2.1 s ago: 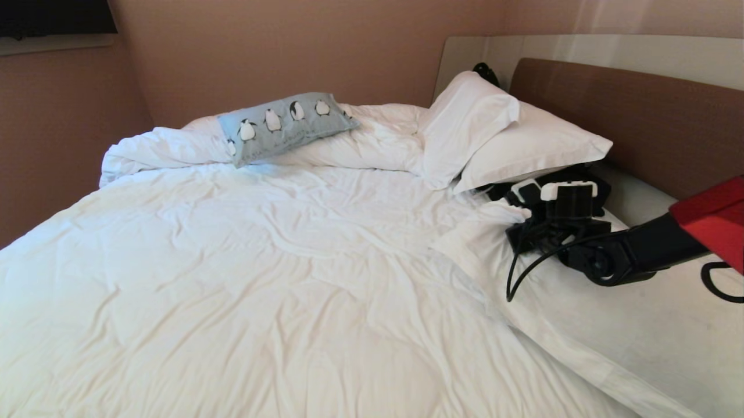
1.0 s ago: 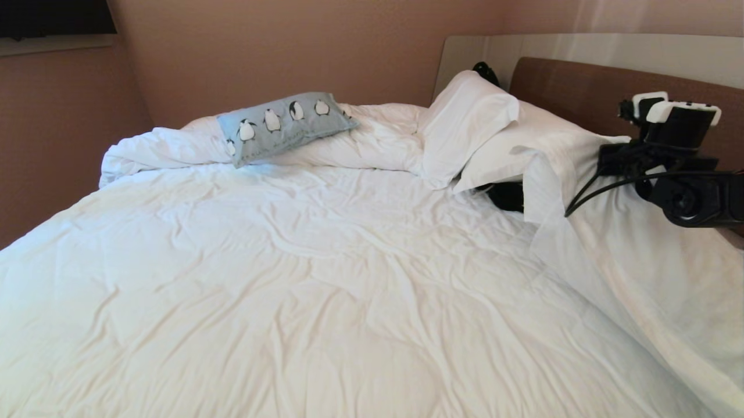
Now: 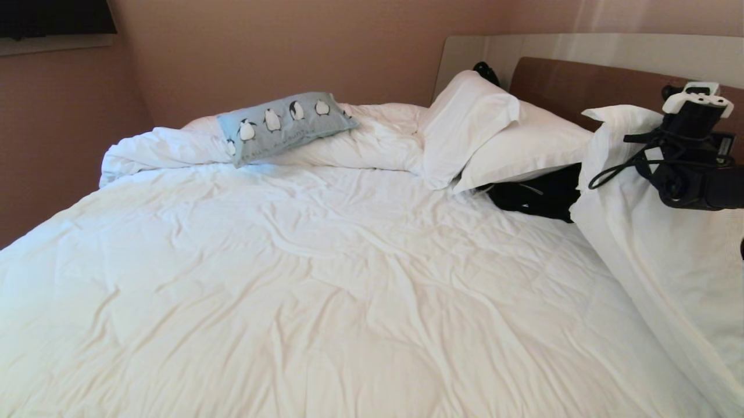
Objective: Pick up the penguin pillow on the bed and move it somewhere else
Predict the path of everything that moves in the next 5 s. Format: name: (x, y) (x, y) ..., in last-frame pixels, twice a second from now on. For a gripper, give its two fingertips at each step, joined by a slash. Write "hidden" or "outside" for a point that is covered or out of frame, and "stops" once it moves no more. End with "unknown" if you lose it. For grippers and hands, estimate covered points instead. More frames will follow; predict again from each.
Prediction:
white pillow: (682, 251) (679, 254) (675, 258) (672, 260) (648, 277) (632, 288) stops
robot's right gripper: (707, 125)/(708, 125) (702, 138)/(702, 138) (695, 144)/(695, 144) (677, 138)/(716, 138) (639, 133)/(699, 130) (610, 153)/(658, 144) (623, 163)/(623, 163) (617, 156)/(617, 156) (611, 210)/(611, 210) (599, 244)/(628, 229) (591, 254)/(629, 229)

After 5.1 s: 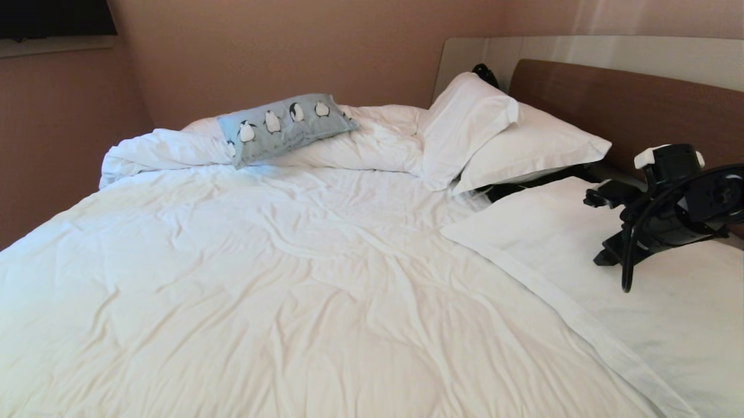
robot's right gripper: (592, 252)/(633, 226) (626, 233)/(677, 211) (650, 236)/(696, 216) (624, 251)/(651, 230) (628, 243)/(653, 223) (632, 248)/(662, 228) (624, 258)/(653, 239) (606, 272)/(632, 255) (594, 283)/(619, 266) (592, 286)/(616, 270) (597, 283)/(612, 272)

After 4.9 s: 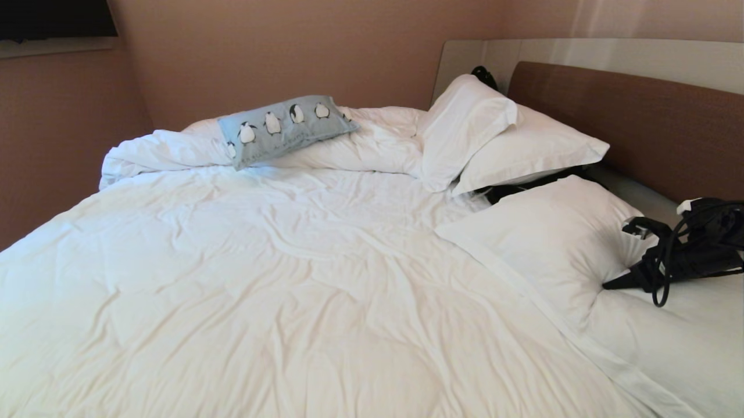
white pillow: (627, 291) (628, 290) (628, 288) (628, 287) (630, 286) (632, 285) (633, 283) (634, 282) (636, 280) stops
robot's right gripper: (596, 284)/(613, 272) (603, 274)/(614, 266) (607, 256)/(611, 254) (603, 239)/(607, 238) (606, 227)/(607, 227) (608, 218)/(610, 218) (614, 207)/(615, 207) (616, 198)/(617, 198) (624, 186)/(625, 186) (633, 174)/(633, 174) (642, 163)/(642, 163)

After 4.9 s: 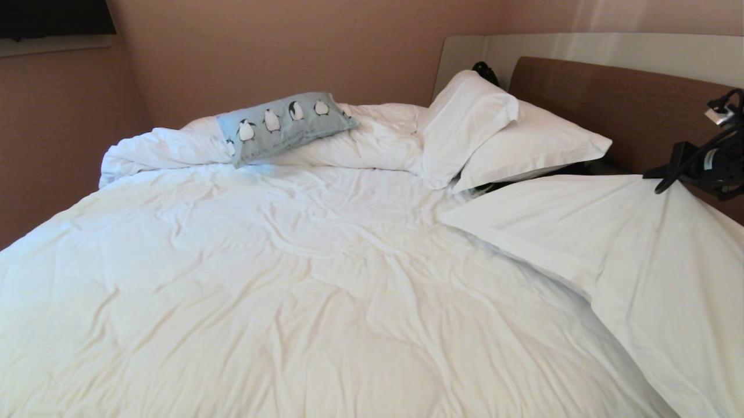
white pillow: (638, 274) (628, 289) (628, 290) (628, 290) (628, 290) (628, 290) (628, 290) (631, 290) (635, 289) (645, 284) (656, 276)
robot's right gripper: (640, 164)/(641, 164) (659, 148)/(659, 148) (647, 156)/(647, 156) (571, 185)/(571, 185) (542, 210)/(542, 210) (507, 216)/(507, 216) (486, 231)/(486, 231) (508, 219)/(508, 219) (539, 215)/(539, 215) (577, 208)/(577, 208) (608, 194)/(609, 194)

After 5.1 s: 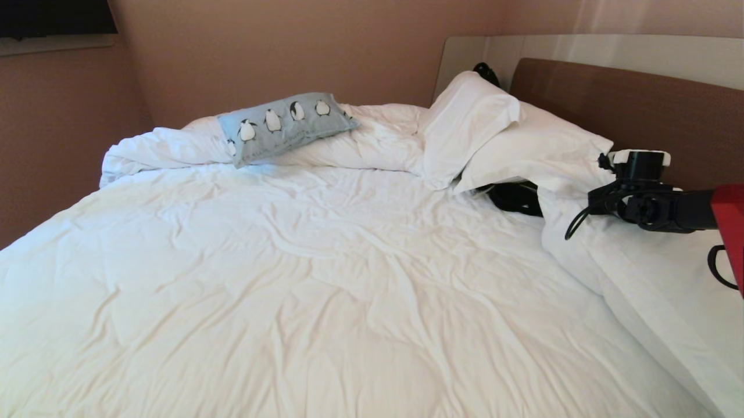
white pillow: (658, 275) (661, 273) (653, 279) (644, 285) (635, 291) stops
robot's right gripper: (614, 192)/(614, 192) (647, 178)/(647, 178) (636, 182)/(636, 182) (637, 166)/(637, 166) (603, 141)/(603, 141) (592, 136)/(593, 136) (628, 159)/(628, 159) outside outside stops

